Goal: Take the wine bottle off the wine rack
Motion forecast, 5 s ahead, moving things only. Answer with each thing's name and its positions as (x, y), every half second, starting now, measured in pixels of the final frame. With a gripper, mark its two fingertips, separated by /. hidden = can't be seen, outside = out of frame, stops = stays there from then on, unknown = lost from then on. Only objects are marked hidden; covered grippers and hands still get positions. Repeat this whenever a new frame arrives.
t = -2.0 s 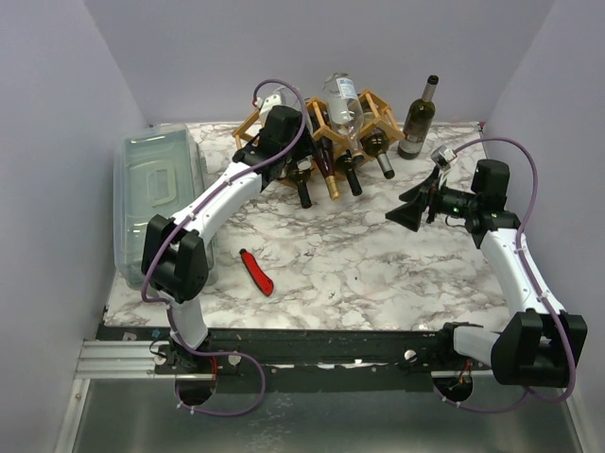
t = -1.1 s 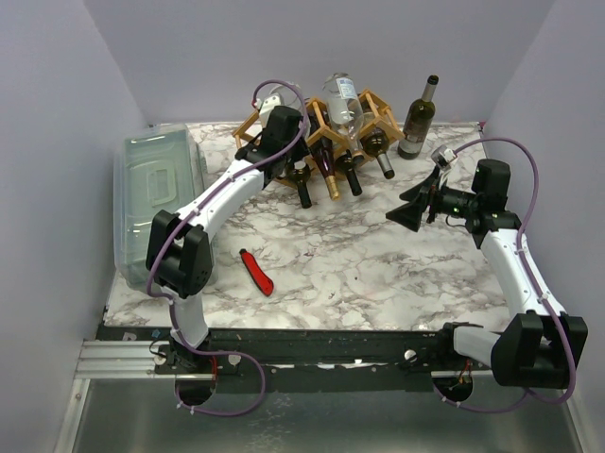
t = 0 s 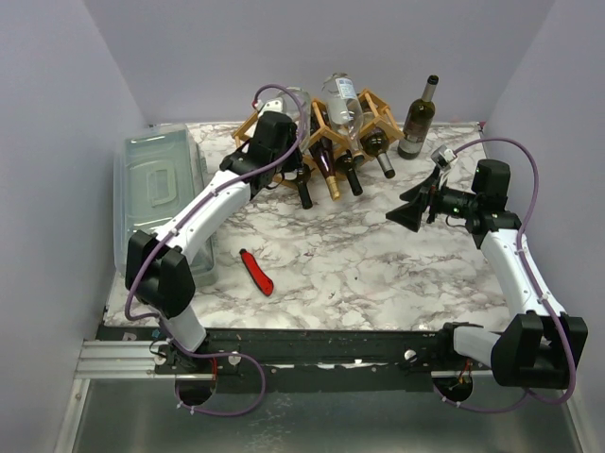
clear glass bottle with silver cap: (292, 121) (288, 123) (285, 141) (281, 183) (296, 218) (308, 248) (310, 259) (312, 265) (312, 273) (312, 275) (316, 278)
robot's left gripper: (288, 156)/(298, 154) (282, 157)/(293, 156) (277, 174)/(287, 174) (269, 216)/(280, 218) (273, 252)/(283, 255) (283, 270)/(292, 275) (281, 272)/(289, 280) (282, 273)/(290, 282) (282, 277)/(289, 286) stops
robot's right gripper: (387, 214)/(400, 196) (387, 214)/(400, 197) (387, 215)/(400, 197) (387, 219)/(399, 199) (387, 226)/(396, 204) (387, 227)/(396, 204) (387, 223)/(398, 202) (387, 222)/(398, 200) (380, 227)/(389, 212) (355, 250)/(360, 237) (354, 257)/(359, 240)

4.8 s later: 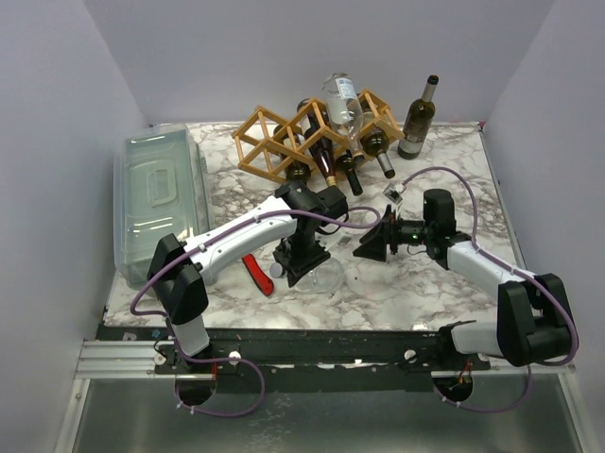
clear glass bottle with silver cap: (313, 275) (320, 282) (324, 277) (327, 274) (324, 273) (323, 272) (322, 271) (320, 271) (322, 270) (327, 267) (333, 263)
robot's left gripper: (286, 277)/(292, 286) (292, 284)/(298, 292) (295, 282)/(303, 289) (301, 284)/(309, 289) (305, 283)/(313, 288) (309, 282)/(318, 284) (308, 280)/(316, 282) (306, 282)/(315, 284) (307, 279)/(319, 282) (314, 275)/(328, 279) (318, 273)/(331, 276)
robot's right gripper: (354, 252)/(359, 240) (360, 275)/(357, 244) (356, 285)/(346, 249) (341, 286)/(332, 250) (338, 290)/(330, 254) (336, 287)/(329, 252) (333, 285)/(327, 250) (331, 287)/(325, 253) (331, 286)/(325, 252) (336, 283)/(331, 250) (339, 281)/(334, 248)

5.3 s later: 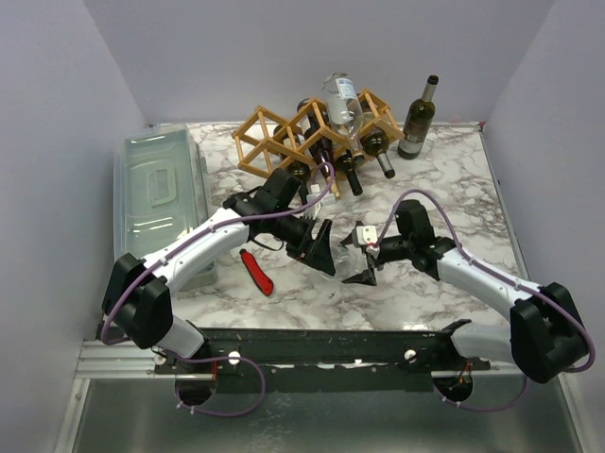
clear glass bottle with silver cap: (337, 260) (340, 259) (346, 261) (348, 264) (348, 264) (348, 263) (347, 263) (347, 262) (347, 261) (365, 264) (393, 247)
robot's left gripper: (323, 268)/(335, 272) (328, 262)/(338, 268) (328, 259)/(338, 267) (322, 249)/(331, 263) (301, 233)/(319, 253) (268, 220)/(291, 242) (264, 225)/(287, 247) stops
robot's right gripper: (343, 279)/(338, 246) (350, 279)/(344, 246) (356, 277)/(351, 244) (361, 280)/(358, 248) (368, 268)/(367, 235) (369, 250)/(370, 216) (359, 257)/(356, 225) (347, 259)/(343, 234) (346, 252)/(344, 241) (363, 254)/(362, 243) (387, 233)/(390, 222)

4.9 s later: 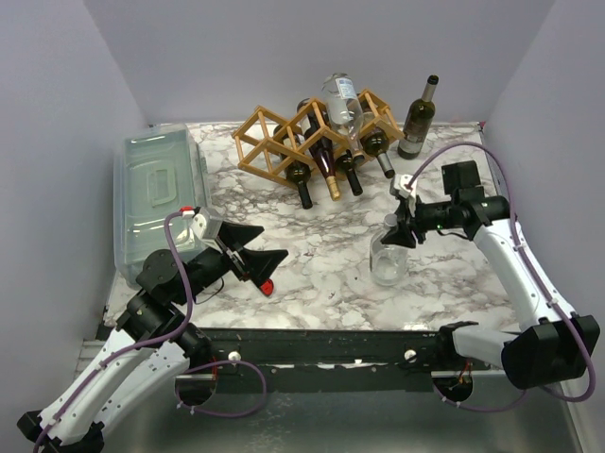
clear glass bottle with silver cap: (389, 253) (412, 225) (431, 206) (437, 186) (442, 166) (445, 155) (446, 145) (448, 135) stops
robot's right gripper: (382, 238)/(384, 227) (409, 205)/(414, 196) (429, 183)/(437, 177) (436, 163)/(446, 159) (445, 141)/(455, 138) (452, 126)/(462, 126) (454, 118)/(465, 118) (454, 110)/(464, 110) (448, 102)/(467, 101) (452, 95)/(478, 93) (451, 99)/(480, 94)

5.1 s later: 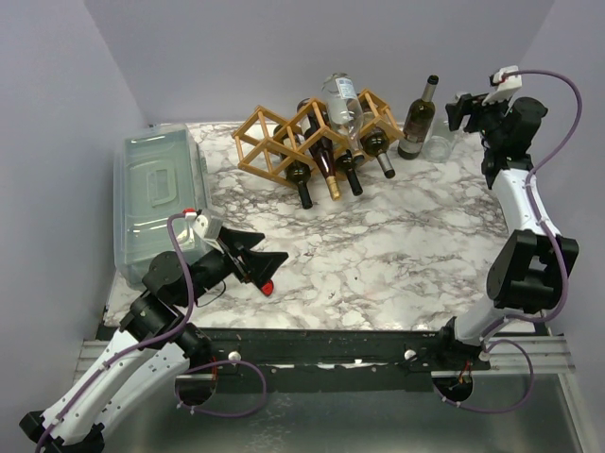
robot's right gripper: (447, 105)/(475, 99) (425, 125)/(446, 116) (376, 147)/(393, 135) (358, 148)/(377, 136) (350, 148)/(371, 139) (341, 143)/(363, 140) (338, 145)/(355, 143) stops

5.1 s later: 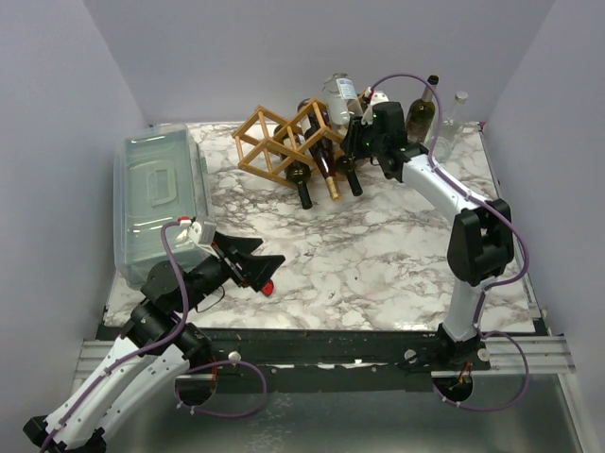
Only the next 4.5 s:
clear bottle with white-blue label: (345, 110) (347, 112) (348, 113) (350, 113) (351, 114) (353, 113) (353, 112) (350, 118) (341, 147) (338, 180)
robot's right gripper: (341, 145)/(352, 144) (343, 147)/(355, 146) (345, 148)/(357, 147) (347, 149)/(358, 148) (349, 150)/(360, 149) (350, 149)/(362, 148) (351, 145)/(363, 144) (352, 153)/(364, 151) (353, 185)/(362, 181) (359, 215)/(366, 208)

